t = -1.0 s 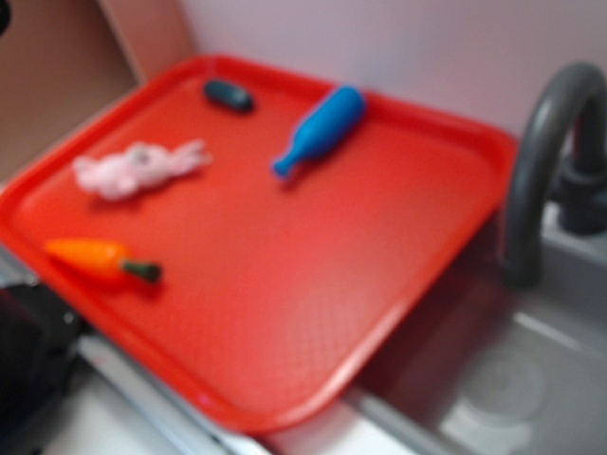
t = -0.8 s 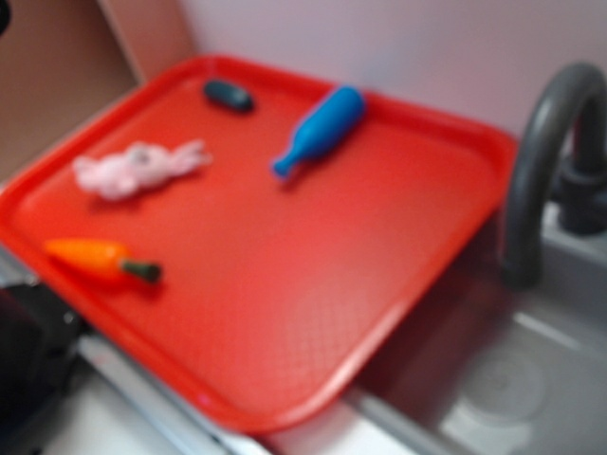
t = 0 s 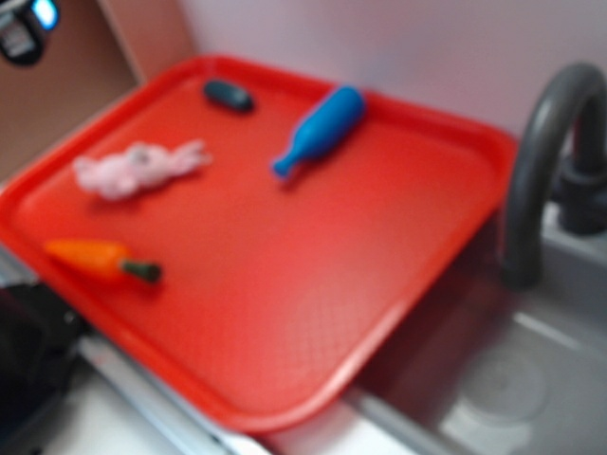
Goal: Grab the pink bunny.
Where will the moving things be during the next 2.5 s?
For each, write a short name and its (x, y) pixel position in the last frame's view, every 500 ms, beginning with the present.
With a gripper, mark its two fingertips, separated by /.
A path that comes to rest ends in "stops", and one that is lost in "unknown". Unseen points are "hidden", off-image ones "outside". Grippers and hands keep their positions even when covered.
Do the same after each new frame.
pink plush bunny: (138, 171) (138, 171) (138, 171) (135, 176) (132, 176) (116, 84)
black robot gripper: (25, 59)/(0, 0) (81, 115)/(24, 50) (125, 171)/(73, 109) (147, 213)/(110, 152) (148, 209)/(112, 156) (150, 103)/(98, 59)

